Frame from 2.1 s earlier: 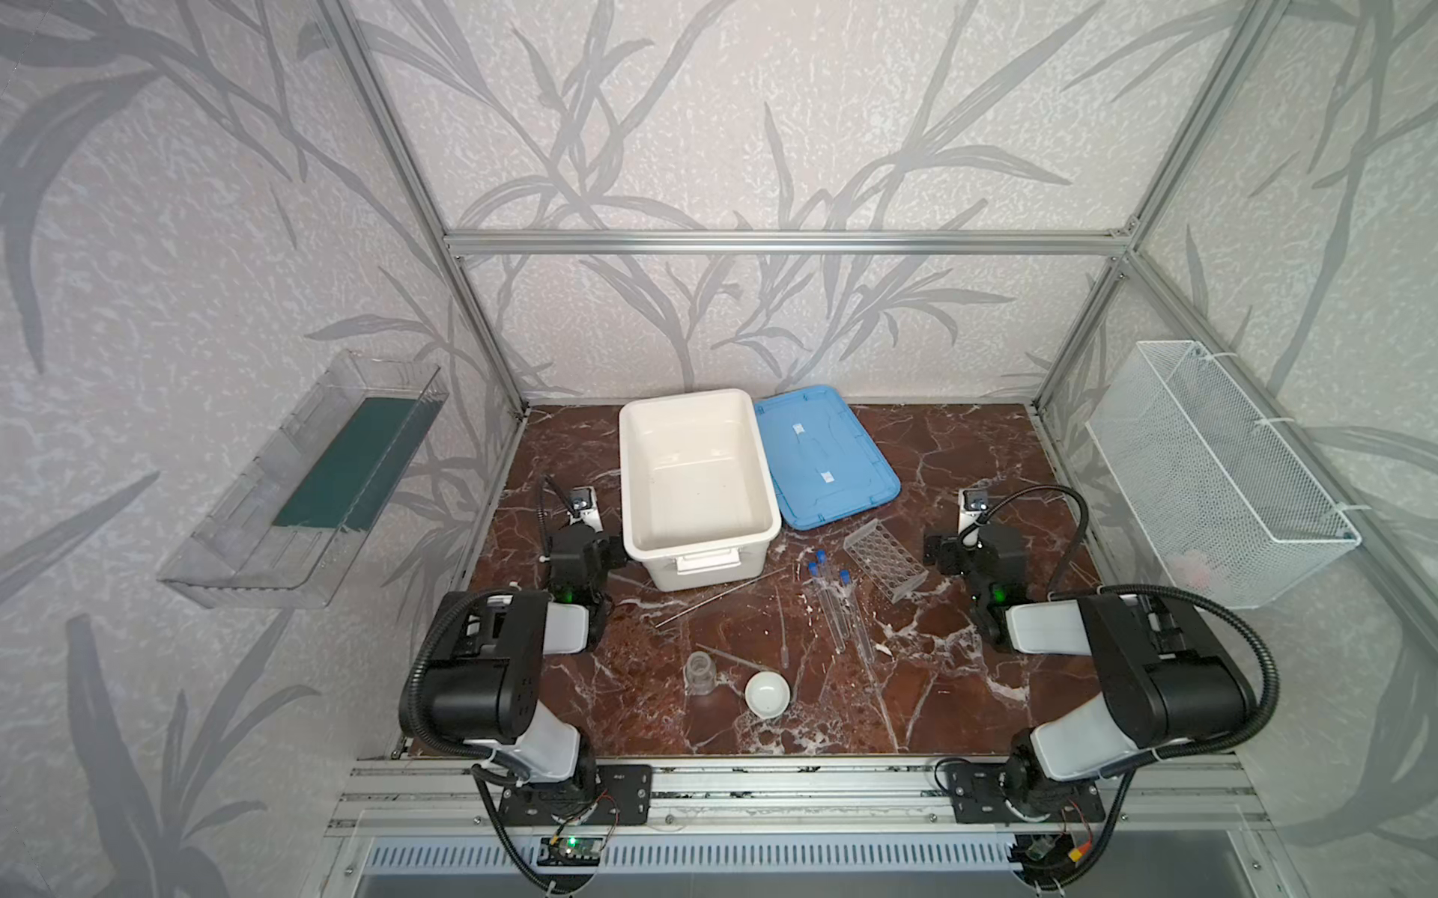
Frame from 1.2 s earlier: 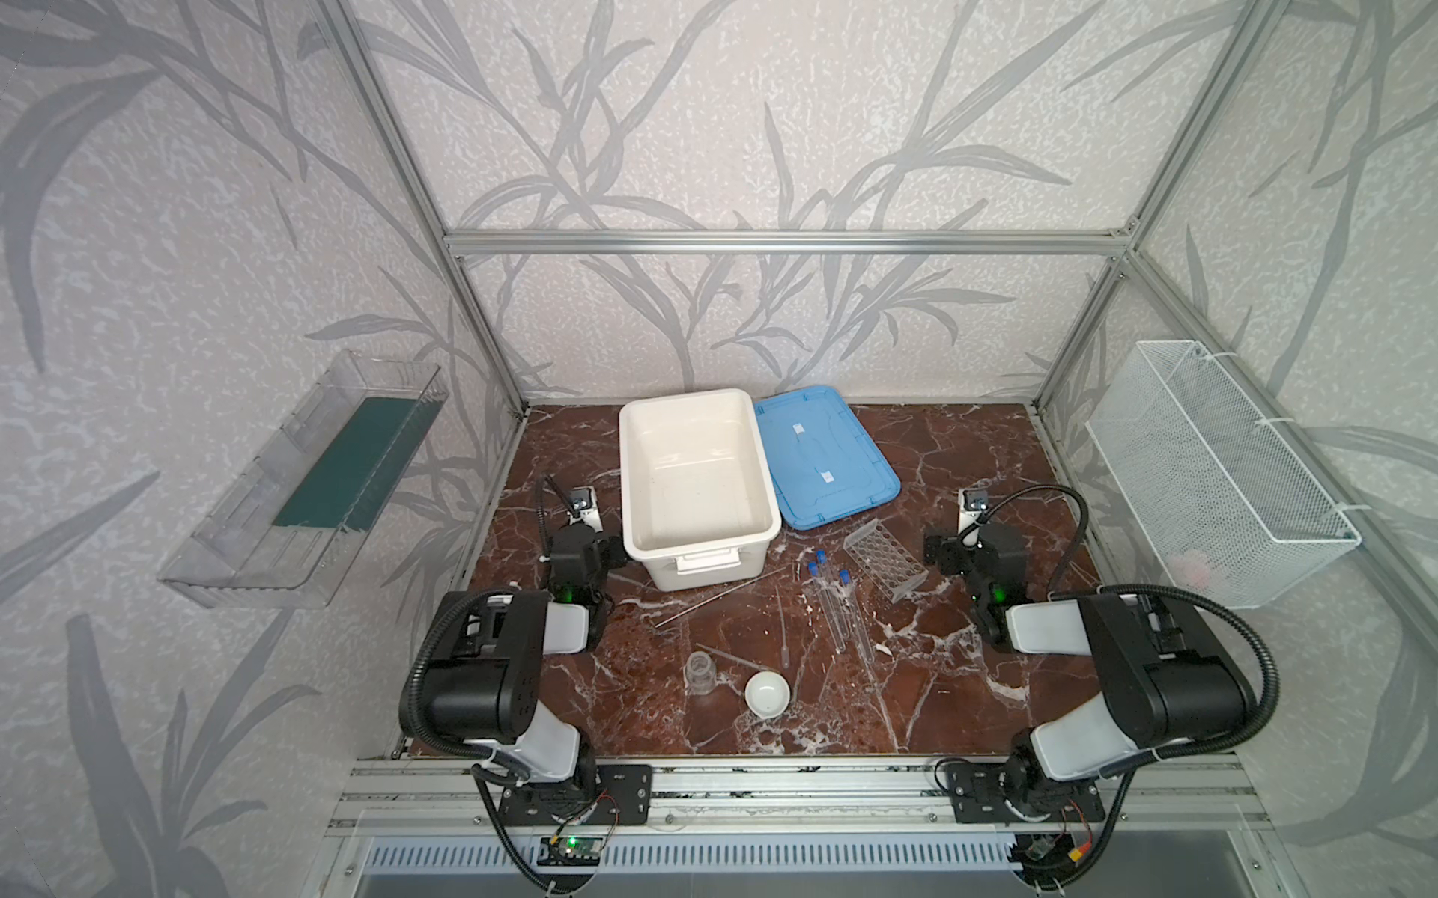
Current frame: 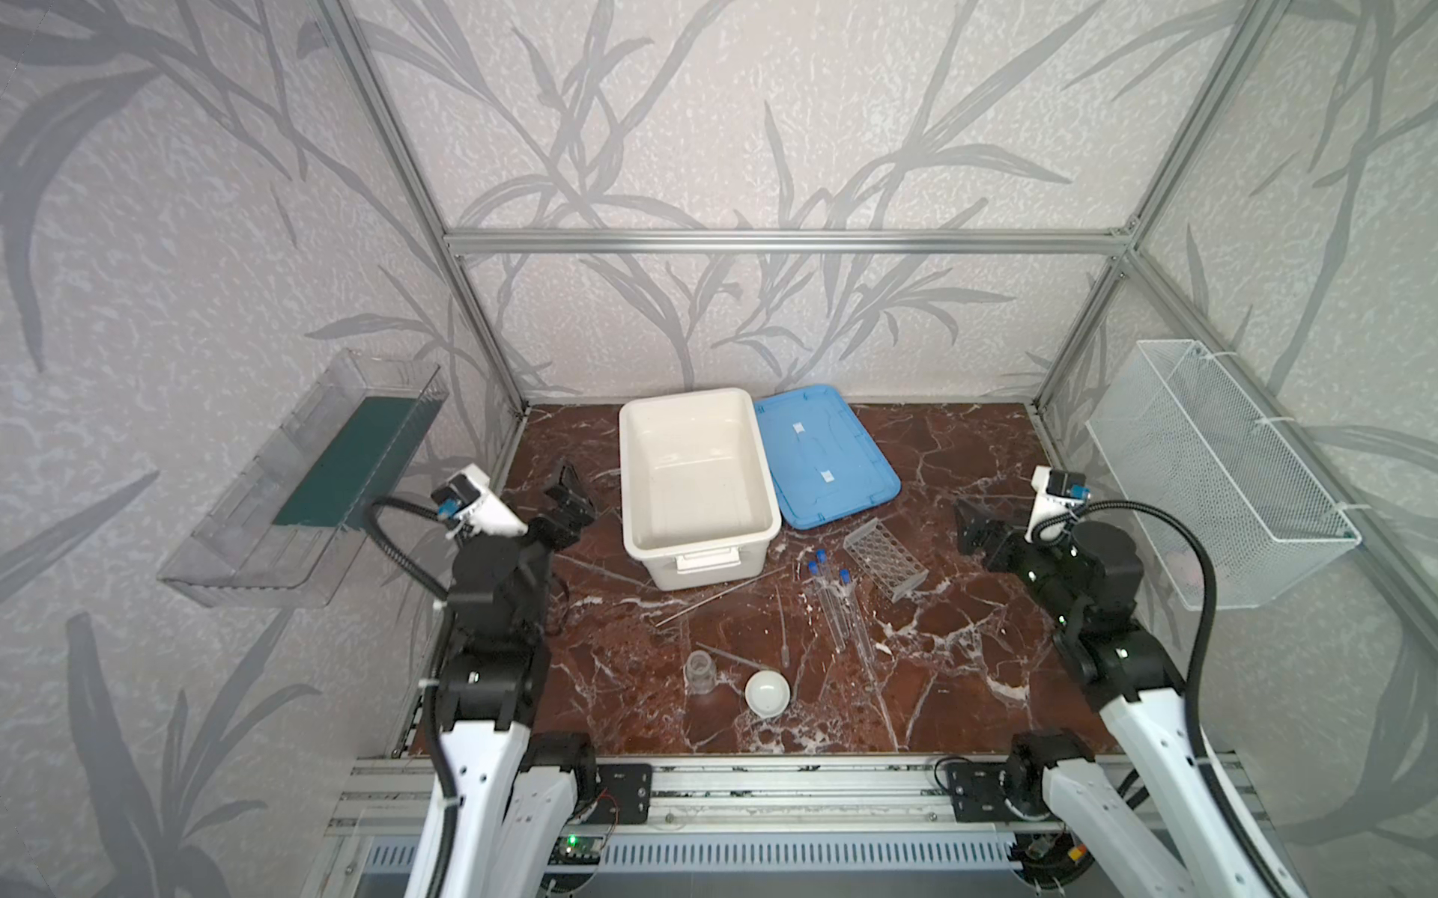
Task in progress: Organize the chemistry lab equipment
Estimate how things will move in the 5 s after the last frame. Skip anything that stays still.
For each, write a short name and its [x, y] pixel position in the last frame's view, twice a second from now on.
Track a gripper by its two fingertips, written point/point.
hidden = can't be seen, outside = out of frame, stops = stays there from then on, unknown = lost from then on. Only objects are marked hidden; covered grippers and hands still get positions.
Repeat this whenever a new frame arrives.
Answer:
robot's left gripper: [512, 495]/[565, 463] [643, 504]/[690, 485] [779, 567]/[844, 574] [814, 605]/[866, 610] [806, 604]/[835, 606] [805, 604]/[830, 605] [806, 610]/[826, 611] [809, 630]/[823, 631] [810, 628]/[819, 629] [805, 618]/[812, 619] [823, 611]/[829, 614]
robot's right gripper: [957, 503]/[1012, 510] [929, 558]/[975, 561] [908, 583]/[952, 581] [901, 589]/[944, 593] [903, 591]/[949, 594] [903, 590]/[949, 593] [903, 591]/[950, 594] [904, 590]/[951, 594] [904, 590]/[951, 594] [902, 592]/[948, 595] [860, 564]/[893, 568]

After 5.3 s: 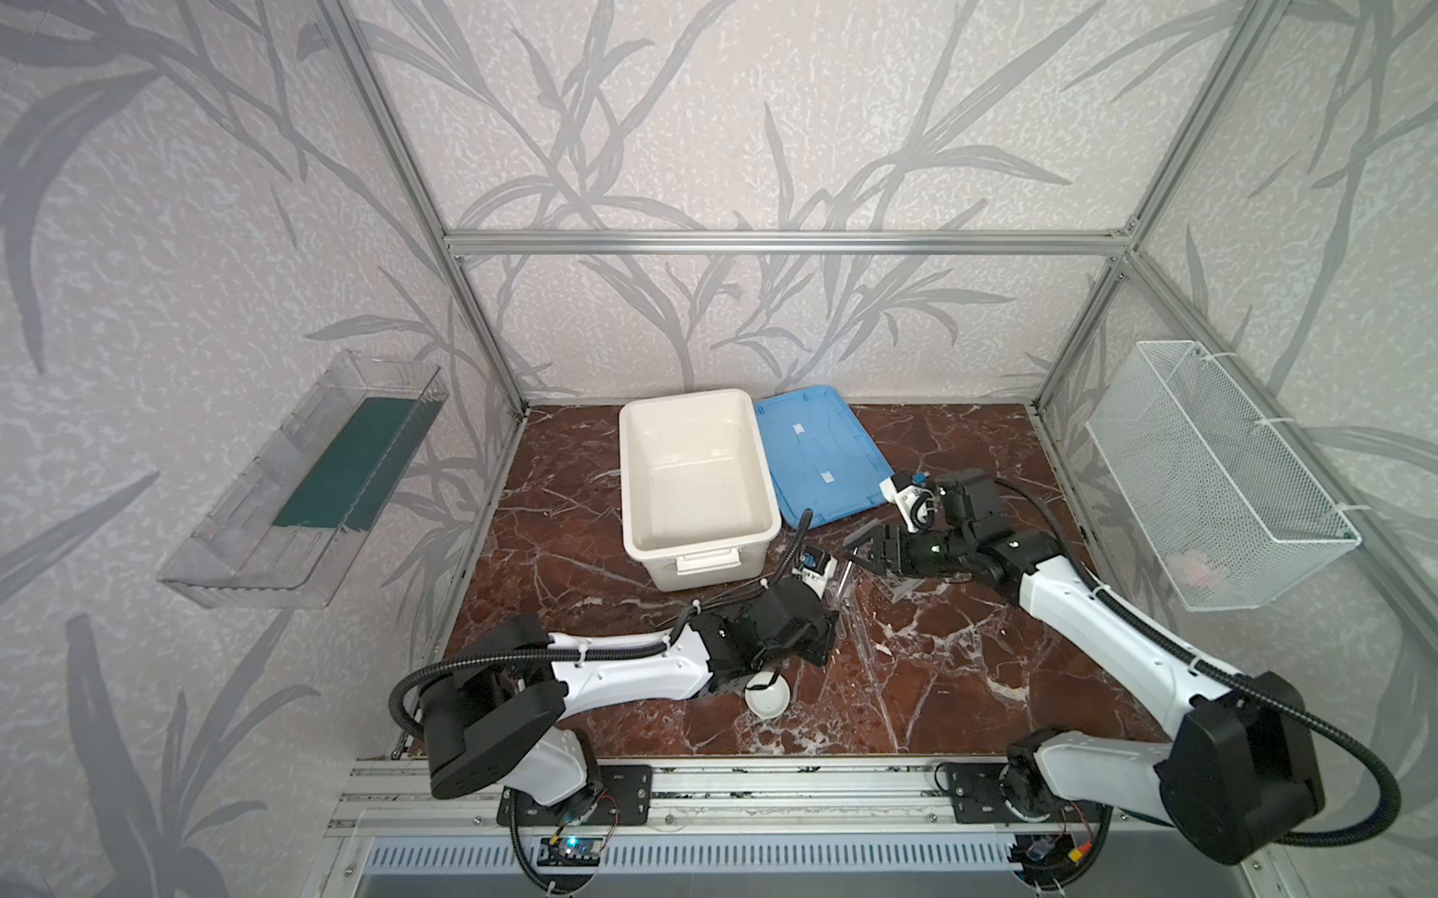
blue-capped test tube: [840, 588] [845, 587] [847, 586] [850, 586] [887, 555] [902, 524] [890, 515] stops
robot's left gripper: [830, 612]/[836, 615] [834, 614]/[839, 617] [835, 617]/[841, 620] [822, 611]/[851, 627] [833, 567]/[892, 579] [841, 550]/[899, 551] [835, 541]/[893, 542] [832, 543]/[890, 544] [832, 545]/[889, 546] [826, 550]/[884, 553] [824, 570]/[884, 577]
robot's right gripper: [843, 553]/[868, 556] [844, 548]/[859, 550] [846, 551]/[856, 553] [847, 556]/[853, 557] [889, 522]/[897, 521] [907, 476]/[917, 474] [889, 470]/[898, 468] [889, 474]/[898, 472] [888, 479]/[898, 478] [891, 487]/[909, 485] [901, 479]/[961, 479]

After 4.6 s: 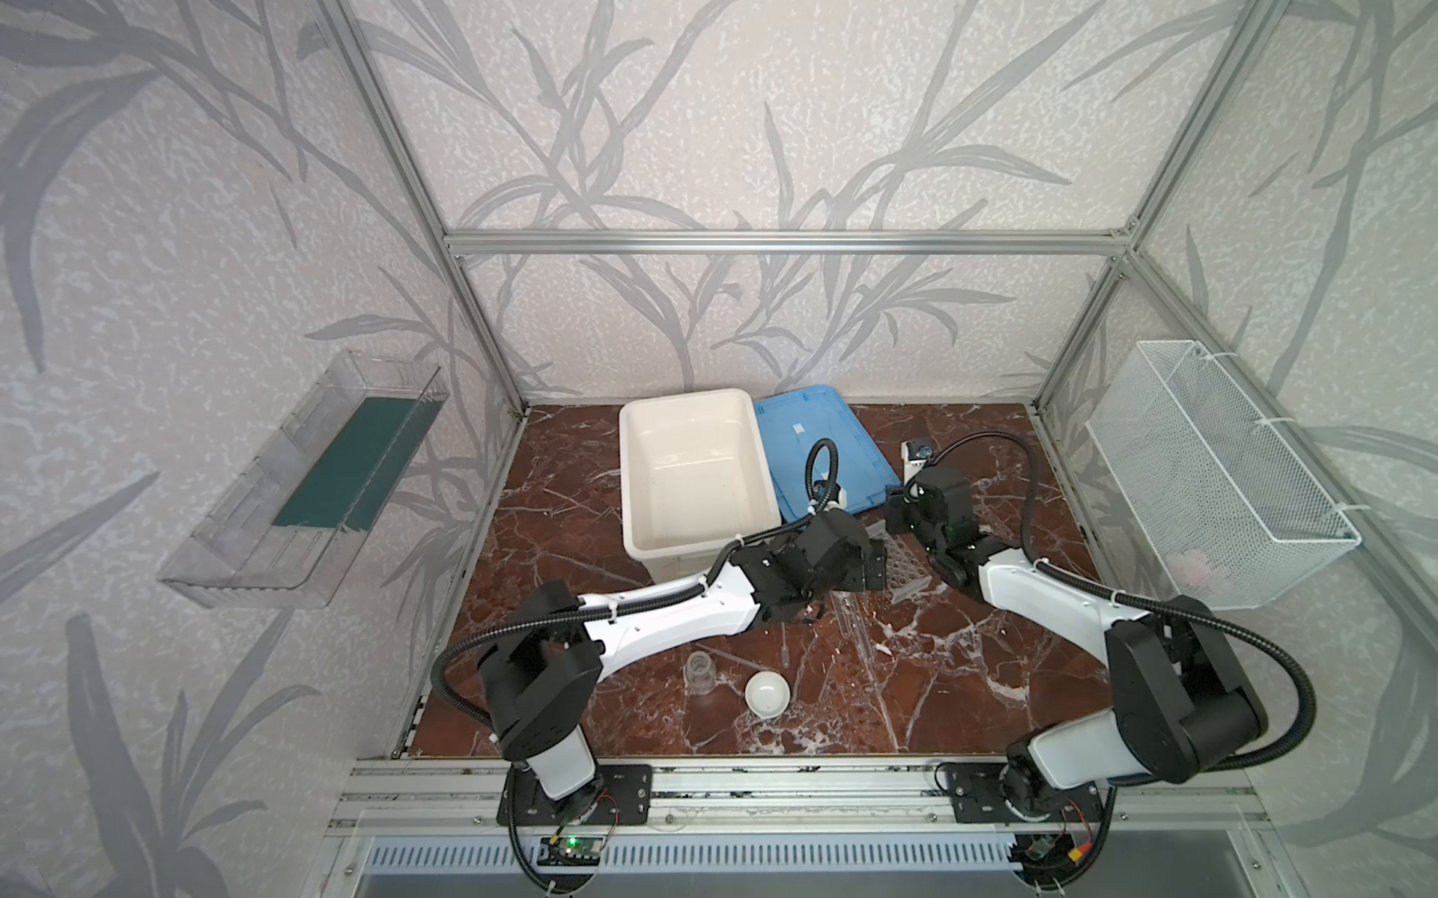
robot's left gripper: [826, 552]/[884, 554] [822, 574]/[883, 581] [819, 597]/[860, 605] [828, 611]/[851, 616] [823, 617]/[836, 620] [819, 614]/[830, 616] [815, 613]/[824, 614] [831, 612]/[839, 615] [833, 614]/[841, 618] stops
robot's right gripper: [889, 488]/[913, 486] [904, 484]/[964, 485] [901, 573]/[950, 574] [911, 588]/[961, 594] [917, 587]/[968, 596] [918, 587]/[968, 596] [916, 587]/[965, 596] [889, 569]/[926, 580] [853, 554]/[877, 561] [849, 552]/[862, 556] [852, 552]/[860, 555]

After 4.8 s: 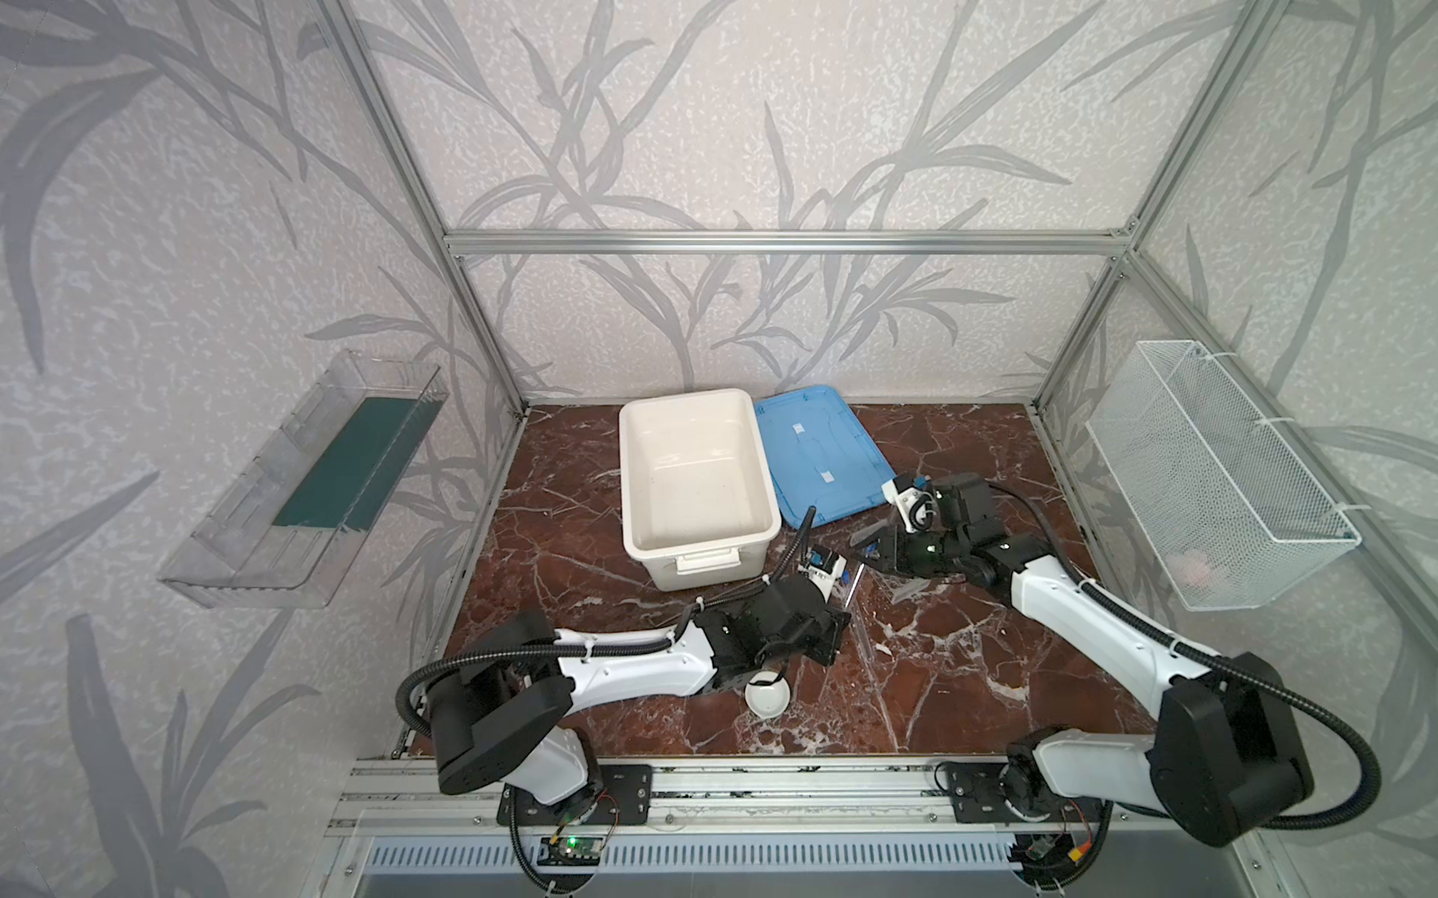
blue-capped test tube: [852, 584] [861, 577] [896, 561] [919, 542] [912, 537] stops
robot's left gripper: [841, 614]/[848, 619] [831, 607]/[867, 624] [851, 571]/[907, 582] [862, 568]/[920, 576] [858, 573]/[916, 580] [858, 573]/[916, 579] [856, 574]/[912, 579] [835, 587]/[890, 592] [843, 618]/[888, 626] [841, 634]/[863, 640] [839, 637]/[848, 639]
robot's right gripper: [851, 552]/[860, 555] [856, 549]/[864, 551] [907, 521]/[917, 520] [926, 491]/[938, 490] [921, 493]/[932, 492] [917, 497]/[928, 497] [913, 506]/[928, 506] [923, 508]/[979, 513] [929, 565]/[986, 573] [932, 586]/[989, 594] [931, 589]/[989, 597]

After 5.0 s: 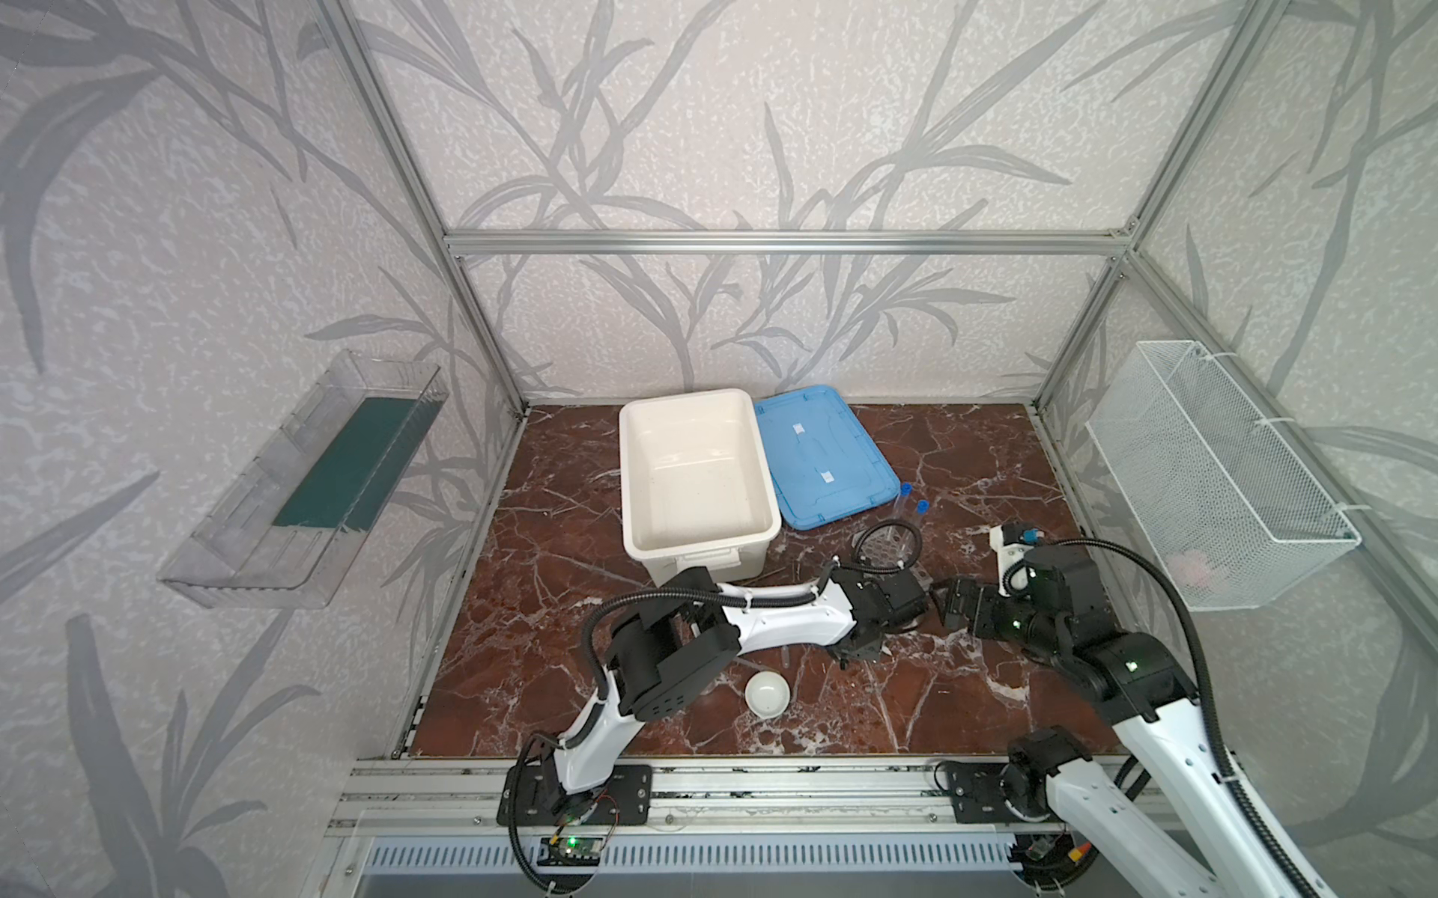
blue-capped test tube: hidden hidden [869, 597] [875, 599] [880, 598] [883, 595] [904, 585] [939, 559] [928, 557] stops
robot's left gripper: [839, 637]/[848, 639] [842, 623]/[848, 625] [855, 628]/[861, 631] [865, 625]/[871, 628] [867, 624]/[874, 628] [862, 621]/[887, 634] [858, 590]/[915, 604] [872, 579]/[931, 588] [863, 568]/[922, 579] [855, 577]/[912, 589] [853, 579]/[910, 590]
robot's right gripper: [931, 589]/[989, 597] [909, 595]/[960, 602] [878, 566]/[912, 579] [871, 559]/[888, 567] [874, 560]/[883, 565] [878, 561]/[885, 564] [908, 547]/[917, 550] [948, 504]/[960, 504] [934, 501]/[946, 501] stops

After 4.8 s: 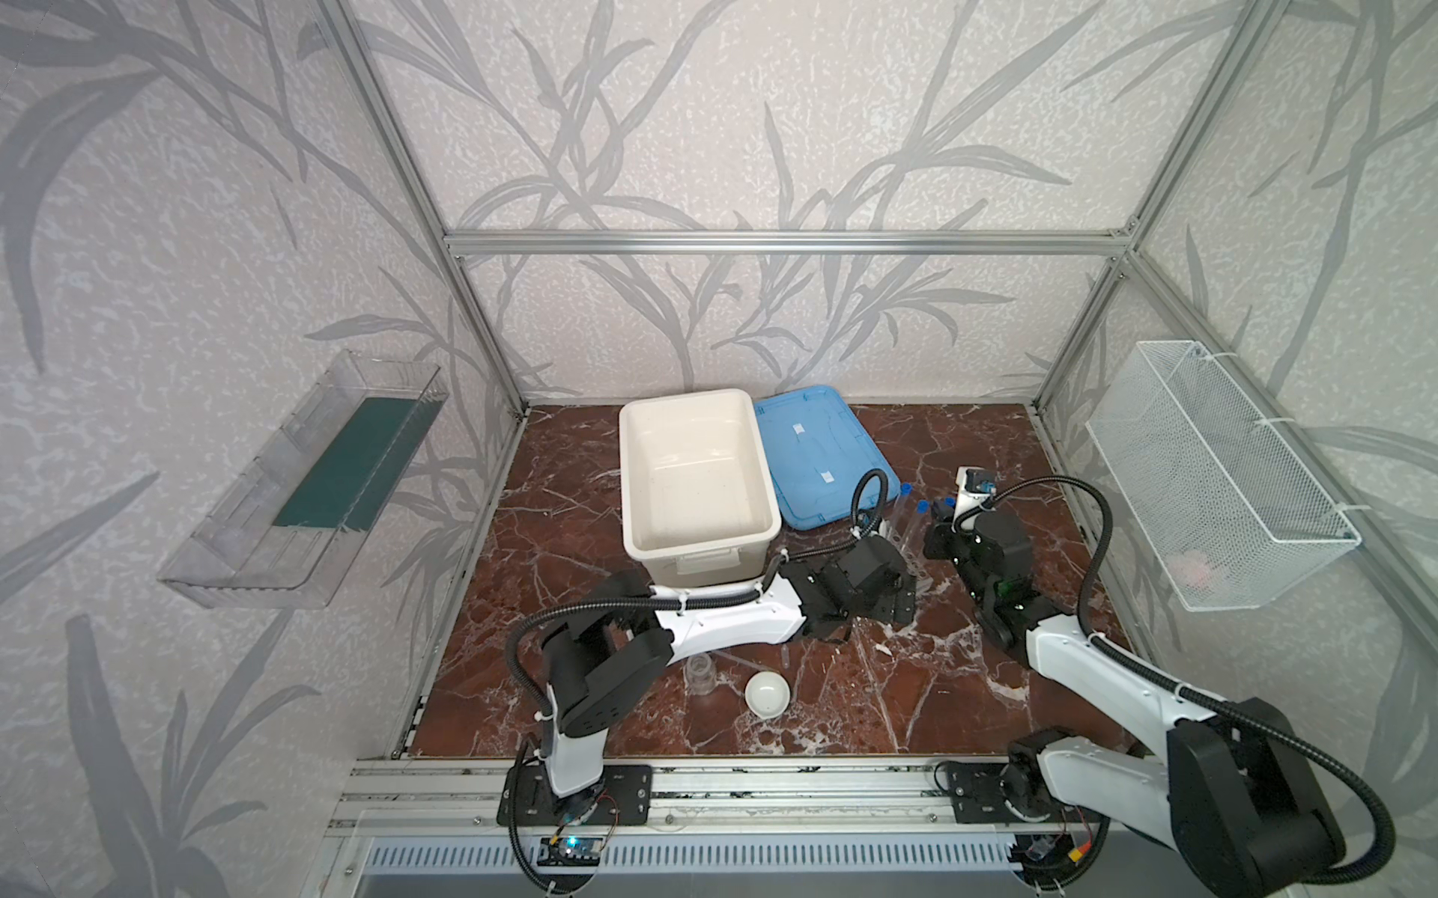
white plastic bin: [699, 485] [699, 485] [699, 485] [699, 485] [699, 485] [699, 485] [699, 485] [697, 485] [686, 485] [664, 487] [652, 486]
robot's left gripper: [854, 578]/[911, 590] [853, 577]/[910, 588] [847, 579]/[903, 589] [838, 579]/[893, 587] [853, 538]/[912, 551] [729, 487]/[788, 482] [612, 486]/[662, 471] [618, 486]/[638, 481] [610, 499]/[621, 493] [604, 523]/[612, 512] [623, 557]/[642, 519]
robot's right gripper: [934, 502]/[946, 503] [930, 511]/[943, 512] [919, 521]/[932, 521] [913, 524]/[946, 526] [941, 498]/[1001, 507] [902, 503]/[952, 496] [809, 540]/[859, 517] [801, 548]/[851, 524] [772, 561]/[819, 538] [761, 557]/[808, 538] [775, 551]/[824, 531]

